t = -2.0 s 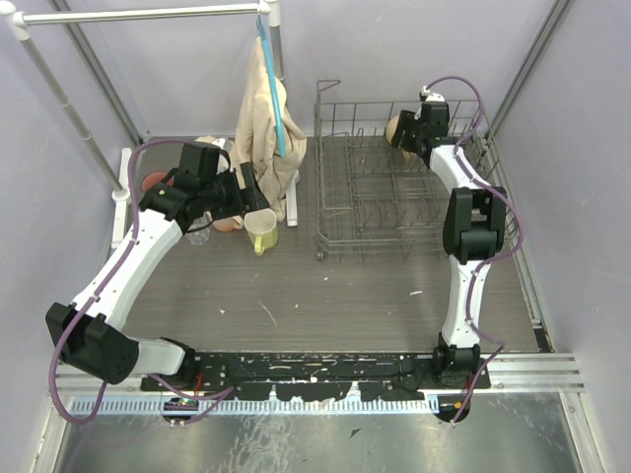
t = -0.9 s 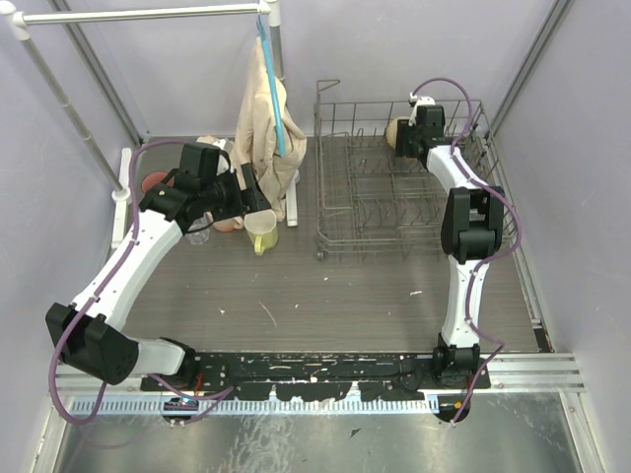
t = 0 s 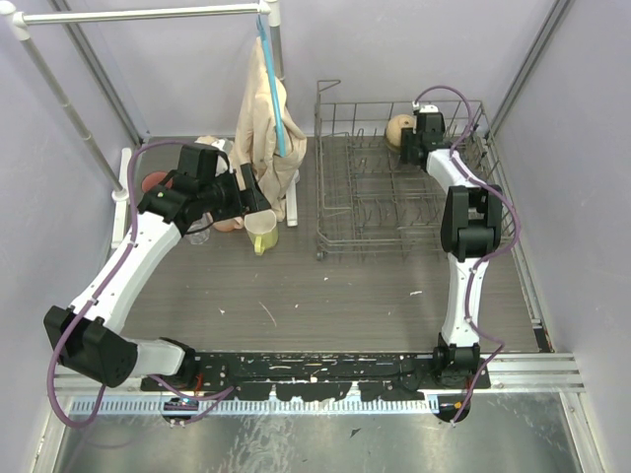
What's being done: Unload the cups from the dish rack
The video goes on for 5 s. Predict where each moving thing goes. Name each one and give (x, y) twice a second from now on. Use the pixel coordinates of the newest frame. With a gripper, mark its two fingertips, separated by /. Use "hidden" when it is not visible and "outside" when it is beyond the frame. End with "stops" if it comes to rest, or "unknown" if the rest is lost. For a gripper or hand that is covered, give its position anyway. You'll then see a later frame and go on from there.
right gripper: (401, 163)/(416, 165) (403, 158)/(417, 160) (405, 155)/(420, 157) (405, 153)/(419, 155) (404, 157)/(420, 159) (405, 173)/(420, 176) (405, 189)/(421, 192) (398, 186)/(415, 190) (395, 208)/(413, 210) (393, 228)/(411, 230) (395, 226)/(413, 229)

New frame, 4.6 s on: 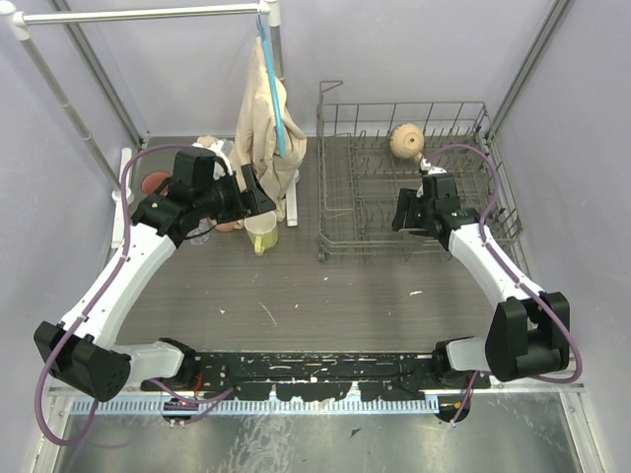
right gripper: (393, 230)/(411, 233) (396, 225)/(413, 228) (398, 220)/(415, 223) (400, 216)/(417, 218) (402, 211)/(419, 214) (405, 206)/(421, 209) (407, 202)/(422, 204) (409, 197)/(424, 200) (412, 193)/(426, 195) (414, 188)/(428, 190) (416, 183)/(430, 186)

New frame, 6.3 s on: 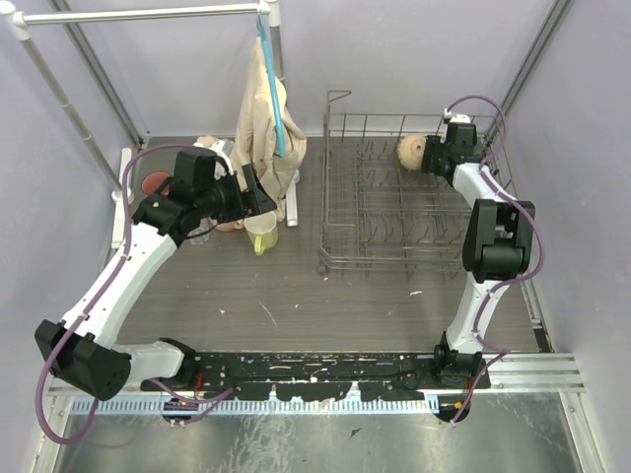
right gripper: (422, 171)/(435, 173) (423, 165)/(435, 172) (424, 159)/(434, 170) (425, 153)/(434, 168) (427, 147)/(434, 166) (427, 146)/(435, 168) (428, 149)/(438, 171) (430, 147)/(442, 168) (435, 141)/(448, 160) (438, 141)/(453, 156) (433, 156)/(445, 162)

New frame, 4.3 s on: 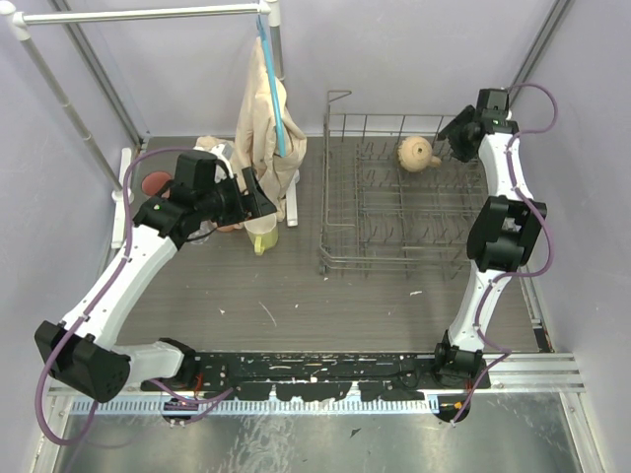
right gripper: (438, 137)/(452, 155) (435, 150)/(448, 159) (430, 165)/(440, 166) (429, 169)/(435, 160) (431, 171)/(431, 151) (433, 171)/(430, 147) (434, 171)/(431, 147) (433, 171)/(429, 146) (430, 170)/(424, 142) (430, 169)/(423, 141) (433, 170)/(428, 145)

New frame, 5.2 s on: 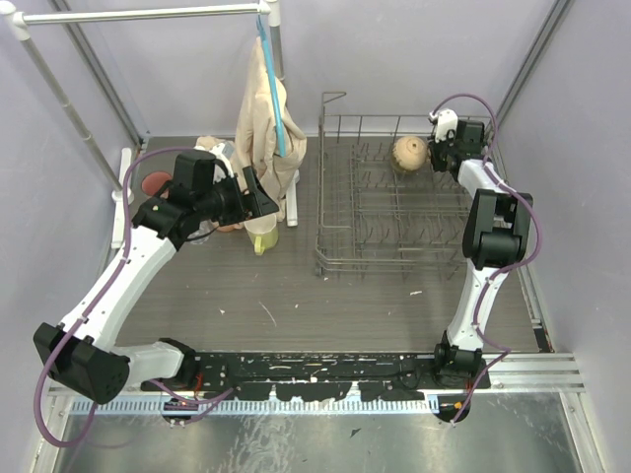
tan ceramic mug: (411, 154) (411, 154) (411, 154) (411, 154) (410, 154) (409, 154) (409, 154) (408, 153) (405, 149) stops
right gripper: (435, 170)/(430, 147) (436, 171)/(432, 147) (433, 171)/(430, 148) (432, 171)/(428, 148) (421, 168)/(419, 141) (415, 166)/(414, 138) (414, 173)/(413, 145) (414, 178)/(412, 149) (412, 175)/(410, 146) (411, 171)/(410, 142) (412, 164)/(412, 135)

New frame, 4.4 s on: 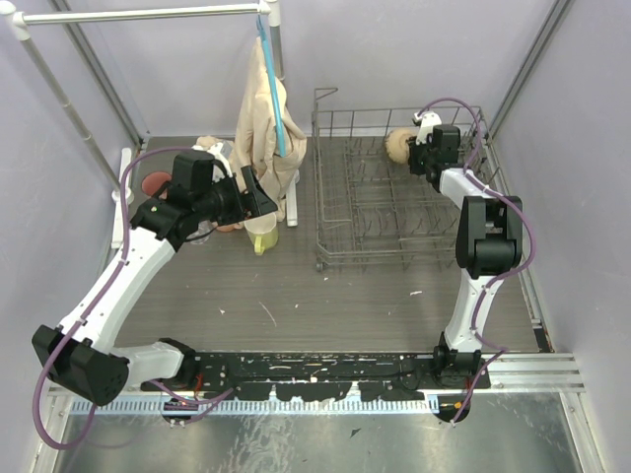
left gripper: (277, 209)/(247, 167) (278, 209)/(248, 167) (278, 209)/(249, 167) (274, 205)/(247, 161) (268, 200)/(243, 154) (264, 207)/(239, 160) (260, 219)/(236, 173) (259, 226)/(235, 180) (260, 228)/(237, 183) stops
right gripper: (411, 172)/(409, 144) (412, 166)/(412, 137) (413, 160)/(414, 129) (425, 153)/(427, 122) (434, 151)/(437, 121) (432, 154)/(435, 125) (426, 159)/(427, 132) (423, 160)/(424, 133) (420, 157)/(421, 133) (418, 155)/(420, 132) (415, 156)/(419, 134)

